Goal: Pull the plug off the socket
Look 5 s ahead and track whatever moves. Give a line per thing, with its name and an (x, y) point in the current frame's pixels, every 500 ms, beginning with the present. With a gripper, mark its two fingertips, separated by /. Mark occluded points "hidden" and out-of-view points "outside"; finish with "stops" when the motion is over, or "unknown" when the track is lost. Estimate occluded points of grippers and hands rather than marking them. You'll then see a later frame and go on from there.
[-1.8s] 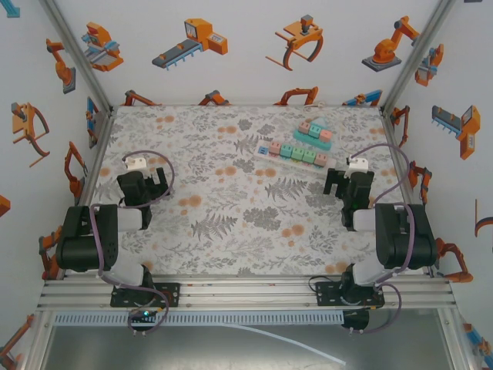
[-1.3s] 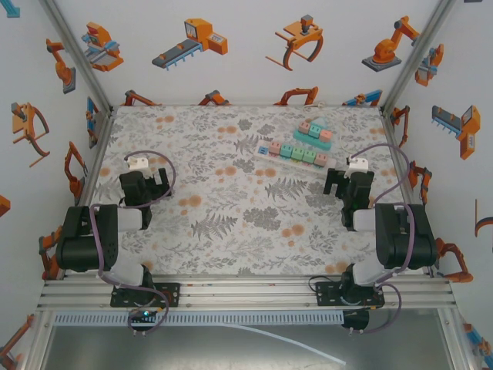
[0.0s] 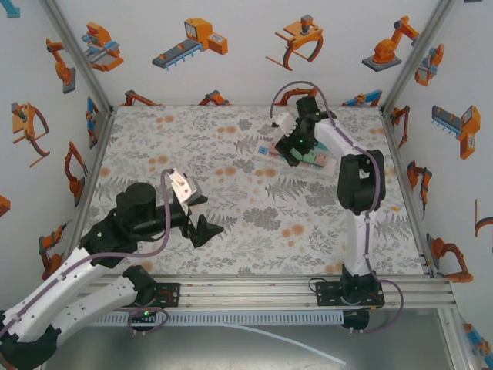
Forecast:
white power strip: (296, 157) (281, 180) (265, 203) (250, 227) stops
pink plug: (320, 160) (307, 180) (293, 201) (280, 221) (279, 220) (279, 218) (279, 218) (278, 218) (277, 219) hidden hidden
green plug: (309, 156) (295, 178) (281, 200) (267, 222) (266, 221) stops
green plug: (297, 153) (282, 176) (268, 199) (253, 222) stops
pink plug: (275, 147) (259, 173) (242, 198) (226, 224) (226, 224) (226, 225) (226, 225) (224, 224) stops
robot's left gripper: (210, 192)/(224, 220) (204, 195)/(220, 221) (198, 201)/(214, 227) (191, 207)/(207, 234) (187, 204)/(207, 226) (176, 205)/(199, 202) (191, 214)/(202, 210) (199, 218)/(207, 214) (199, 216)/(208, 214) stops
robot's right gripper: (283, 156)/(297, 139) (282, 161)/(290, 150) (256, 198)/(260, 183) (240, 233)/(243, 215) (239, 227)/(242, 200) (276, 215)/(281, 192) (270, 219)/(271, 207) (267, 218)/(267, 210) stops

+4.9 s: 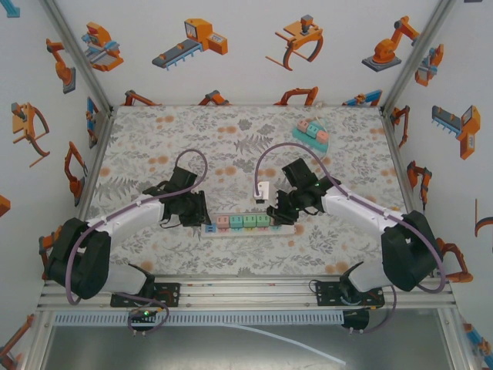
pink plug: hidden (273, 211) (284, 223) (297, 238) (295, 243) stops
robot's left gripper: (199, 213)/(208, 211) (199, 212)/(208, 210) (192, 201)/(207, 199) (224, 211)/(237, 227) (220, 209)/(236, 226) (207, 201)/(228, 214) (178, 203)/(205, 206) (177, 212)/(202, 208) (192, 213)/(205, 210) (199, 217)/(209, 215) (200, 216)/(209, 214)
robot's right gripper: (265, 219)/(266, 210) (264, 210)/(267, 202) (279, 195)/(286, 194) (304, 221)/(310, 224) (297, 226)/(306, 232) (300, 223)/(312, 229) (282, 202)/(294, 193) (260, 222)/(262, 205) (253, 222)/(253, 212) stops

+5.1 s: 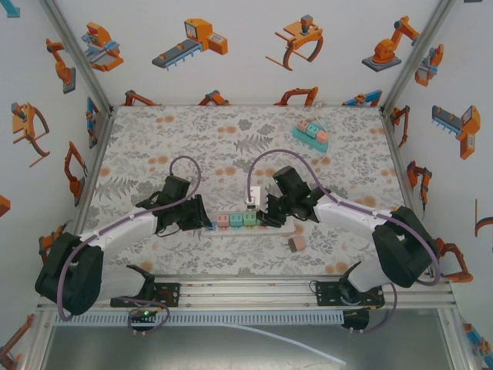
green plug: (263, 218) (262, 211) (265, 202) (275, 219) (274, 236) (270, 245) stops
robot's left gripper: (200, 215)/(209, 213) (200, 215)/(209, 213) (198, 216)/(208, 214) (196, 211)/(211, 210) (218, 221)/(232, 234) (218, 220)/(234, 234) (216, 217)/(233, 231) (203, 211)/(225, 222) (186, 204)/(211, 207) (177, 205)/(201, 201) (184, 209)/(201, 206)
robot's right gripper: (252, 220)/(253, 211) (253, 214)/(254, 206) (257, 192)/(262, 185) (280, 201)/(287, 202) (272, 227)/(279, 228) (268, 229)/(276, 231) (273, 229)/(284, 232) (278, 214)/(293, 215) (261, 215)/(276, 196) (246, 223)/(248, 201) (241, 224)/(241, 212)

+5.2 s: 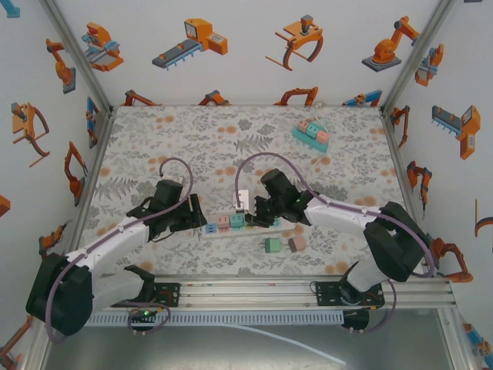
green plug: (250, 219) (250, 219) (250, 219) (249, 213) (249, 206) (250, 223) (249, 237) (243, 247) hidden (246, 247) (246, 247)
robot's left gripper: (188, 213)/(203, 210) (197, 218)/(209, 215) (195, 218)/(208, 215) (195, 218)/(208, 215) (192, 220)/(207, 216) (192, 208)/(209, 209) (209, 220)/(224, 234) (213, 225)/(229, 243) (206, 220)/(225, 236) (191, 211)/(215, 223) (173, 205)/(200, 208)
robot's right gripper: (240, 221)/(241, 212) (240, 221)/(241, 212) (241, 219)/(242, 211) (241, 216)/(242, 208) (241, 202)/(244, 194) (259, 188)/(265, 188) (248, 227)/(255, 229) (243, 231)/(250, 233) (242, 232)/(254, 235) (247, 227)/(260, 229) (256, 194)/(275, 185)

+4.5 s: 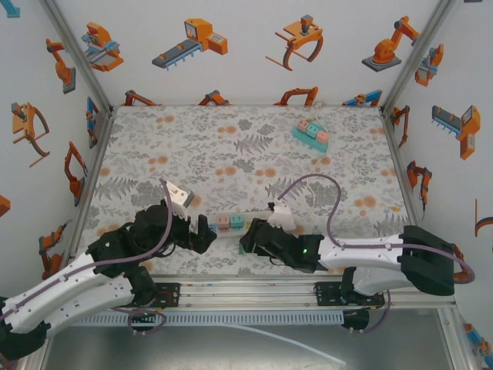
robot's left gripper: (191, 210)/(215, 222) (172, 205)/(200, 208) (170, 211)/(194, 206) (184, 211)/(201, 207) (193, 216)/(206, 212) (196, 221)/(208, 218) (195, 221)/(206, 218) (195, 219)/(205, 216) (199, 219)/(211, 216) (203, 216)/(213, 213) (203, 216)/(213, 213)
robot's right gripper: (247, 227)/(260, 229) (256, 194)/(274, 184) (238, 217)/(242, 195) (229, 228)/(229, 211) (225, 222)/(225, 213) (225, 222)/(225, 213) (225, 220)/(225, 212) (226, 218)/(226, 210) (226, 218)/(227, 210) (228, 214)/(229, 207) (227, 213)/(228, 205)

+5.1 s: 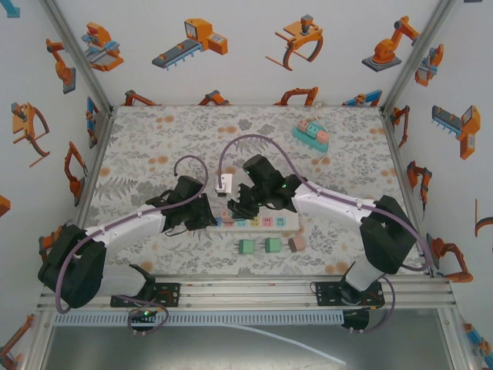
teal plug: (237, 212) (237, 207) (232, 224) (226, 240) (222, 244) (221, 247) (224, 246) stops
robot's left gripper: (203, 215)/(213, 213) (196, 219)/(208, 216) (199, 212)/(213, 213) (188, 219)/(208, 230) (174, 221)/(199, 229) (176, 221)/(202, 228) (176, 219)/(202, 226) (172, 215)/(199, 217) (171, 217)/(196, 212) (186, 215)/(203, 209) (194, 216)/(207, 211)
robot's right gripper: (224, 212)/(225, 203) (223, 201)/(226, 193) (231, 202)/(237, 199) (220, 231)/(227, 229) (217, 232)/(224, 230) (222, 230)/(232, 229) (229, 229)/(239, 229) (238, 221)/(249, 218) (253, 199)/(266, 188) (227, 219)/(229, 202) (220, 225)/(219, 213)

